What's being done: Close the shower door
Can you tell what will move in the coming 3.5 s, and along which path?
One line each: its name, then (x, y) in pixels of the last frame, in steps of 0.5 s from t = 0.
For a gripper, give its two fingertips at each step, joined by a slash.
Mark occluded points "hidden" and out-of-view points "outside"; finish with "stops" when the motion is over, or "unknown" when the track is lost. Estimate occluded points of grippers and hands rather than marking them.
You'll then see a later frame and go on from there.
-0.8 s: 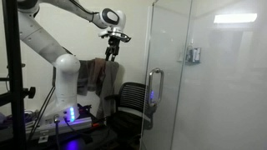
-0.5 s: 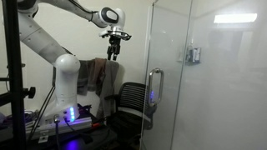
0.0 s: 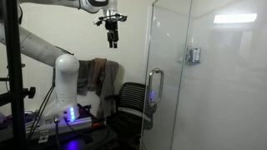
glass shower door: (207, 77) (207, 77) (207, 77) (207, 77) (208, 77) (210, 77) (214, 77) (217, 77)
black robot gripper: (111, 47)/(116, 48) (121, 26)/(125, 26) (129, 29)/(134, 29) (141, 32)/(147, 32) (153, 37)/(158, 37) (161, 42)/(163, 42) (167, 45)/(169, 45) (171, 56)/(173, 57)

